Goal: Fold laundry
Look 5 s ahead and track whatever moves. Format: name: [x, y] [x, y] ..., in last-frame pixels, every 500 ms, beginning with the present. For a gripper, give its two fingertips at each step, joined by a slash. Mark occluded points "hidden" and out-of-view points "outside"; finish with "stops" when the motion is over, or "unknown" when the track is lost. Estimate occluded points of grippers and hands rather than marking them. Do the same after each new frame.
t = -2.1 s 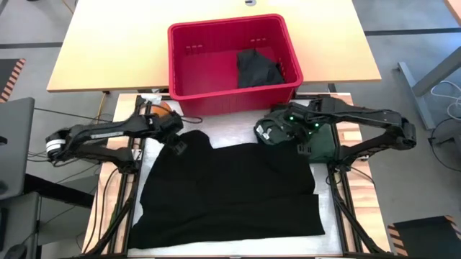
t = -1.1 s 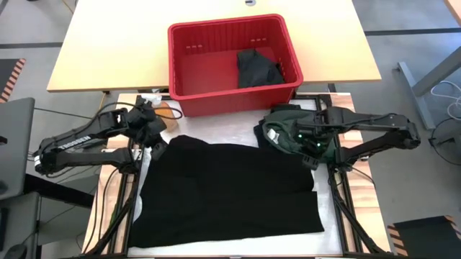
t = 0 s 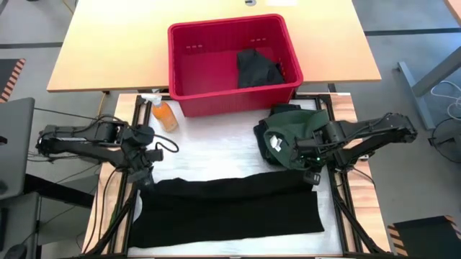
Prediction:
right gripper: [300, 169]/[301, 171] [297, 171]/[299, 173] [289, 180]/[296, 185] [276, 160]/[283, 166] [267, 140]/[272, 147] [262, 129]/[266, 135] [266, 123]/[270, 130] [275, 141]/[280, 149] [270, 147]/[275, 155] [274, 150]/[279, 157] [288, 163]/[294, 171]

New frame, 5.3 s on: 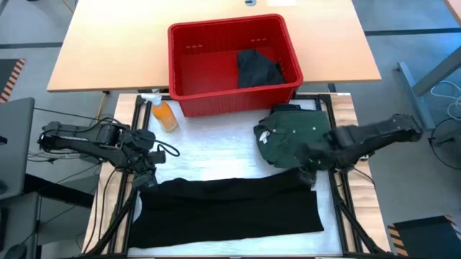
left gripper: [157, 185]/[155, 186] [157, 185]/[155, 186] [158, 185]/[156, 186] [161, 186]/[158, 187] [154, 186]/[152, 188] [150, 190]/[148, 191] [150, 203]/[148, 205] [156, 211]/[151, 213] [161, 219]/[154, 222] [166, 213]/[158, 218] [171, 207]/[161, 214]
right gripper: [296, 171]/[303, 178] [292, 170]/[298, 178] [291, 172]/[296, 178] [293, 171]/[295, 173] [313, 166]/[315, 168] [316, 183]/[318, 185] [314, 202]/[316, 204] [312, 209]/[315, 212] [311, 217]/[315, 219] [306, 212]/[311, 215] [301, 206]/[308, 212]

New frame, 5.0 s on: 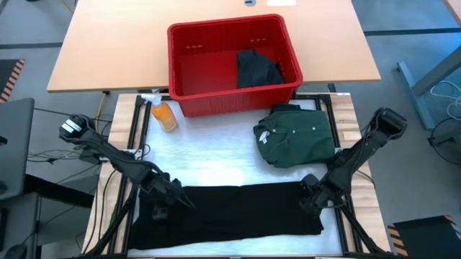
black t-shirt: [226, 214] [229, 206] [232, 200] [233, 198] [234, 197] [231, 198] [254, 198] [259, 199] [267, 199] [280, 191] [271, 193]
left gripper: [171, 207]/[161, 214] [172, 202]/[164, 208] [173, 196]/[166, 202] [175, 193]/[169, 199] [176, 191]/[171, 197] [177, 192]/[171, 198] [209, 186]/[204, 193] [245, 188]/[240, 197] [266, 194]/[261, 202] [280, 192]/[275, 200] [247, 172]/[244, 181]
right gripper: [301, 206]/[308, 212] [307, 200]/[312, 205] [311, 195]/[316, 200] [307, 193]/[314, 200] [305, 191]/[312, 201] [302, 195]/[306, 200] [320, 188]/[322, 191] [325, 182]/[327, 185] [333, 165]/[335, 168] [340, 150]/[342, 153] [297, 162]/[299, 165]

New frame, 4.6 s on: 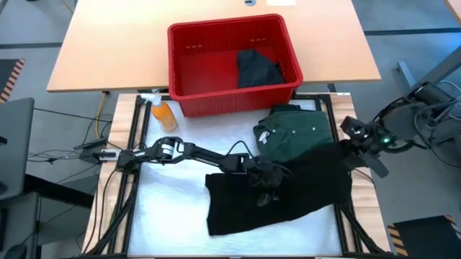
black t-shirt: [282, 189] [269, 194] [255, 200] [250, 201] [248, 201] [248, 201] [250, 200] [251, 200] [250, 199] [247, 199] [245, 199]
left gripper: [282, 191]/[277, 199] [238, 167]/[235, 176] [195, 142]/[193, 153] [191, 149]/[188, 159] [198, 164]/[193, 174] [210, 174]/[204, 183] [224, 180]/[219, 189] [239, 187]/[233, 195] [242, 184]/[236, 192] [238, 175]/[231, 184] [233, 166]/[226, 176]
right gripper: [341, 147]/[343, 150] [286, 166]/[288, 169] [230, 186]/[232, 189] [227, 192]/[230, 197] [237, 194]/[241, 202] [251, 194]/[255, 203] [268, 191]/[271, 200] [285, 189]/[287, 197] [286, 189]/[288, 196] [275, 190]/[277, 196] [265, 192]/[266, 196]

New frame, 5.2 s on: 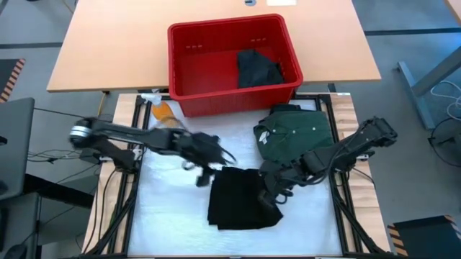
black t-shirt: [243, 199] [219, 197] [212, 198] [212, 197] stops
left gripper: [231, 163]/[224, 173] [197, 153]/[198, 161] [196, 155]/[196, 163] [212, 165]/[208, 172] [215, 164]/[210, 171] [214, 159]/[209, 167] [212, 160]/[206, 167] [204, 178]/[200, 186] [208, 189]/[203, 199] [209, 190]/[204, 199] [212, 194]/[209, 200]
right gripper: [261, 193]/[262, 196] [209, 184]/[211, 187] [200, 181]/[204, 188] [218, 205]/[223, 211] [227, 202]/[231, 209] [234, 193]/[236, 201] [242, 185]/[241, 193] [252, 177]/[249, 187] [262, 174]/[259, 184] [264, 175]/[262, 185] [264, 174]/[263, 184]

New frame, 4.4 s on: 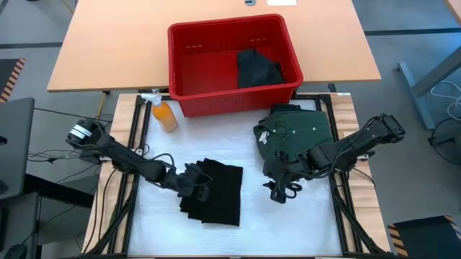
black t-shirt: [212, 193] [214, 194] [215, 194] [210, 188] [194, 184] [204, 179] [206, 178] [203, 180] [200, 182] [197, 182] [195, 179]
left gripper: [209, 189]/[203, 199] [212, 193]/[208, 200] [215, 197]/[213, 200] [212, 178]/[212, 181] [201, 171]/[201, 173] [209, 163]/[208, 166] [209, 165]/[208, 168] [204, 171]/[203, 174] [200, 176]/[198, 179] [196, 180]/[195, 182] [196, 179]/[195, 182]
right gripper: [264, 175]/[262, 185] [264, 174]/[263, 185] [264, 174]/[263, 184] [264, 174]/[263, 184] [262, 170]/[260, 180] [256, 171]/[253, 180] [246, 176]/[244, 185] [235, 179]/[234, 187] [224, 183]/[224, 190] [215, 184]/[215, 190] [207, 181]/[208, 185]

